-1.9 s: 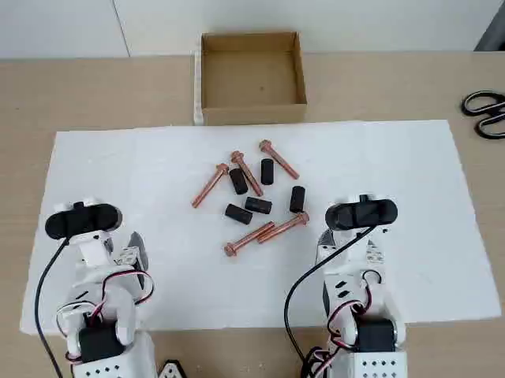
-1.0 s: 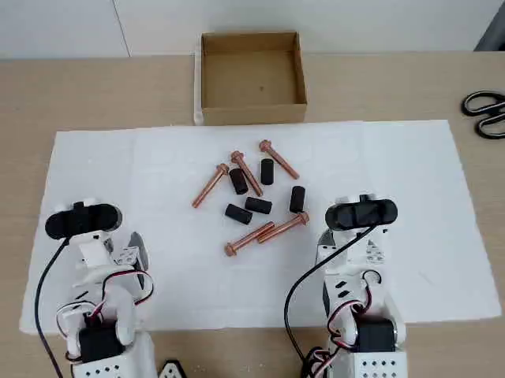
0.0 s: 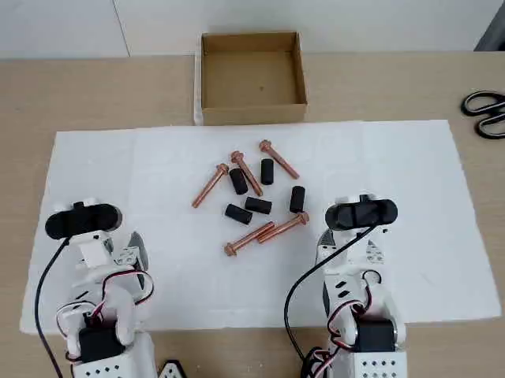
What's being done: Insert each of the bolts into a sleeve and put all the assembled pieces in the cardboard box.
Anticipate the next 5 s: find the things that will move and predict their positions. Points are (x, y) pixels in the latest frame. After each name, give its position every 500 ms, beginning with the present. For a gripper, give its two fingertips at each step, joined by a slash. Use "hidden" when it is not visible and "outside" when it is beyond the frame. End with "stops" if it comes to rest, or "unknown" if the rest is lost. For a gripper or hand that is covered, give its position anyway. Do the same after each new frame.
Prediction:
left gripper: (109, 239)/(135, 233) (109, 239)/(135, 233) (111, 239)/(137, 232) (112, 239)/(137, 232) (110, 239)/(135, 232) (100, 236)/(125, 227) (100, 221)/(124, 214) (104, 212)/(129, 206) (115, 211)/(140, 207) stops
right gripper: (329, 230)/(354, 230) (329, 230)/(354, 230) (329, 230)/(354, 230) (381, 195)/(412, 196) (382, 195)/(414, 195) (354, 222)/(378, 224) (330, 215)/(353, 214) (308, 209)/(331, 206) (289, 206)/(312, 202) (285, 205)/(307, 201) (284, 201)/(306, 203)

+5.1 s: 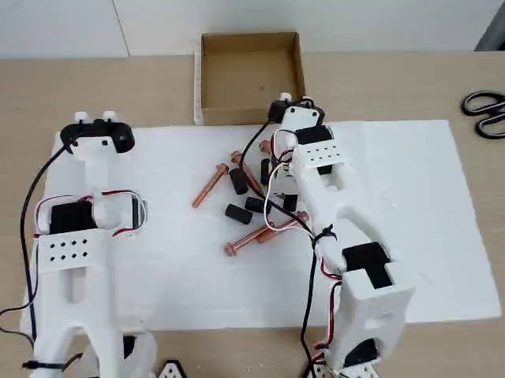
black sleeve: (297, 199) (296, 199) (294, 199) (334, 167) (335, 180) (337, 193) (334, 198) (331, 202) stops
right gripper: (284, 200)/(305, 204) (285, 198)/(305, 202) (287, 197)/(302, 199) (326, 165)/(342, 167) (327, 179)/(343, 180) (329, 192)/(345, 194) (326, 197)/(342, 198) (323, 202)/(339, 202) (320, 206)/(341, 206) stops

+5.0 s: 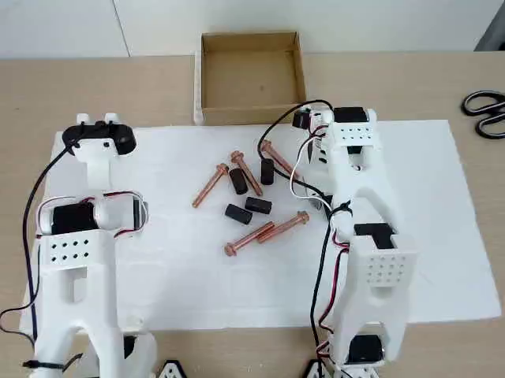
black sleeve: (331, 205) (339, 195) (348, 185) (354, 176) (356, 177) (361, 177) (361, 177) (361, 177) (361, 177) hidden (358, 191)
copper bolt: (211, 185) (211, 185) (211, 185) (211, 185) (211, 185) (210, 185) (208, 179) (204, 159) (187, 141) (150, 140) (134, 161)
left gripper: (119, 212)/(145, 209) (124, 201)/(150, 200) (129, 190)/(155, 191) (141, 177)/(166, 180) (178, 168)/(199, 174) (203, 175)/(220, 182) (205, 173)/(218, 179) (202, 156)/(212, 160) (185, 136)/(196, 139) (149, 128)/(164, 132) (131, 143)/(149, 147)
right gripper: (319, 207)/(342, 206) (328, 194)/(349, 195) (337, 181)/(357, 183) (345, 171)/(362, 174) (347, 171)/(365, 174) (351, 171)/(368, 175) (351, 171)/(368, 175) (351, 171)/(368, 175) (351, 176)/(369, 178) (352, 189)/(372, 186) (348, 190)/(370, 186)

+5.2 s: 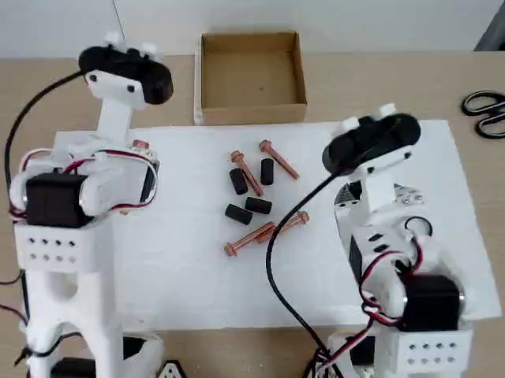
black sleeve: (358, 191) (344, 180) (316, 191) (284, 199) (285, 200) (286, 201) (286, 201) hidden hidden hidden hidden
copper bolt: (133, 176) (141, 156) (196, 154) (252, 149) (248, 141) (266, 149) (283, 164) (284, 171) (284, 177) (283, 183) (282, 188)
left gripper: (129, 155)/(148, 159) (137, 143)/(155, 144) (192, 140)/(209, 144) (247, 134)/(264, 138) (241, 131)/(256, 132) (259, 139)/(275, 143) (277, 156)/(293, 159) (278, 163)/(293, 166) (278, 169)/(293, 173) (277, 176)/(292, 180) (276, 183)/(290, 187)
right gripper: (346, 187)/(368, 183) (331, 176)/(353, 172) (302, 186)/(324, 183) (271, 197)/(293, 191) stops

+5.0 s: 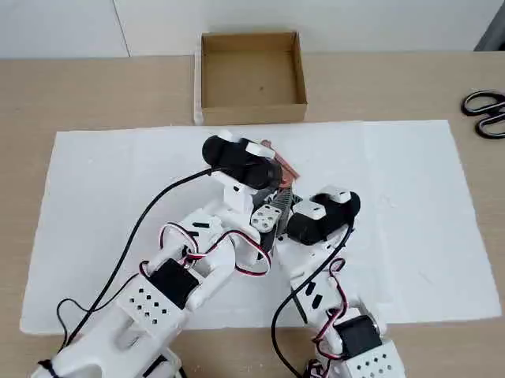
black sleeve: hidden hidden (284, 203) (284, 204) (301, 196) (321, 139) (304, 60) (290, 41) hidden hidden hidden
copper bolt: (282, 188) (283, 193) (283, 198) (284, 200) (301, 192) (327, 179) hidden (290, 35) hidden hidden hidden
left gripper: (276, 183)/(290, 187) (275, 182)/(295, 192) (273, 181)/(300, 197) (238, 170)/(274, 182) (177, 169)/(217, 173) (126, 189)/(164, 186) (109, 196)/(147, 190) (108, 198)/(145, 194) stops
right gripper: (271, 198)/(290, 191) (271, 198)/(290, 191) (272, 198)/(291, 191) (272, 198)/(291, 191) (289, 189)/(309, 183) (310, 132)/(330, 127) (293, 55)/(312, 50) (279, 43)/(297, 39) (277, 60)/(293, 55) (276, 71)/(293, 66) (277, 75)/(299, 69)

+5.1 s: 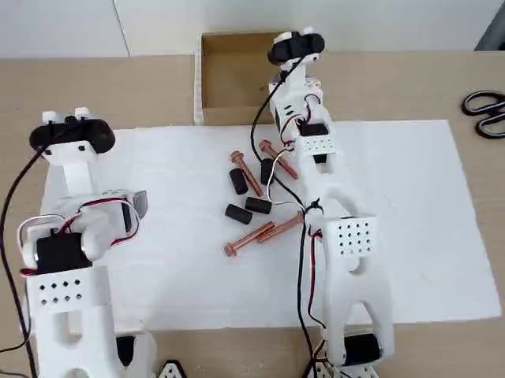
left gripper: (108, 198)/(145, 194) (108, 198)/(145, 194) (108, 198)/(145, 194) (108, 198)/(145, 194) (108, 198)/(145, 194) (109, 200)/(146, 195) (109, 200)/(146, 195) (111, 208)/(148, 203) stops
right gripper: (277, 76)/(301, 70) (281, 53)/(314, 48) (285, 30)/(321, 27) (296, 35)/(333, 31) (309, 52)/(349, 49) (319, 104)/(360, 98) (310, 150)/(350, 144) (286, 159)/(317, 152) (272, 164)/(300, 157) (259, 169)/(287, 162) (250, 173)/(277, 166)

